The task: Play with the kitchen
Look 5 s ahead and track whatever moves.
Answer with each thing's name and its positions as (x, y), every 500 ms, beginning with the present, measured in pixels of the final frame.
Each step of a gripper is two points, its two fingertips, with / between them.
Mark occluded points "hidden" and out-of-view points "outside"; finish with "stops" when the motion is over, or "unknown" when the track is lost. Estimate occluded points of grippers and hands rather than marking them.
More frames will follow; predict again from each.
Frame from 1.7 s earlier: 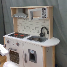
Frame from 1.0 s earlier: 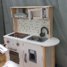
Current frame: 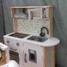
gripper: (4, 43)/(8, 45) (5, 42)/(9, 43) (5, 42)/(9, 43) (5, 41)/(9, 42) (6, 41)/(10, 42) (8, 42)/(8, 42) stops

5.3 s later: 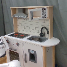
gripper: (8, 41)/(8, 41) (8, 41)/(8, 41) (8, 41)/(8, 41) (7, 39)/(8, 44) (7, 40)/(9, 45) (7, 40)/(8, 46) (6, 40)/(8, 46) (6, 37)/(8, 43) (5, 34)/(8, 39) (4, 30)/(7, 36) (3, 28)/(6, 33)

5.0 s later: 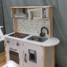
gripper: (3, 28)/(6, 33) (2, 25)/(5, 31) (2, 23)/(5, 30) (1, 21)/(4, 28) (1, 18)/(4, 25) (1, 16)/(4, 24) (2, 14)/(5, 22) (5, 13)/(8, 21) (9, 13)/(12, 22) (14, 14)/(16, 23) (18, 13)/(21, 23)

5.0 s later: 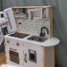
gripper: (18, 13)/(21, 23) (23, 13)/(25, 22) (26, 13)/(28, 22) (29, 18)/(29, 18) (33, 20)/(33, 20) (36, 20)/(36, 20) (37, 19)/(37, 19) (37, 18)/(37, 18) (38, 16)/(38, 16) (37, 15)/(37, 15) (35, 15)/(35, 15)

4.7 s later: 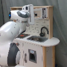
white toy microwave door: (38, 14) (37, 14) (37, 14) (36, 13) (37, 13) (37, 13) (38, 13) stops
gripper: (36, 15)/(36, 15) (34, 15)/(34, 15) (31, 14)/(31, 14) (30, 14)/(30, 14) (29, 14)/(29, 14) (29, 13)/(29, 13) (30, 13)/(30, 13) (30, 12)/(30, 12) (28, 13)/(28, 13) (27, 10)/(28, 16) (27, 11)/(28, 17)

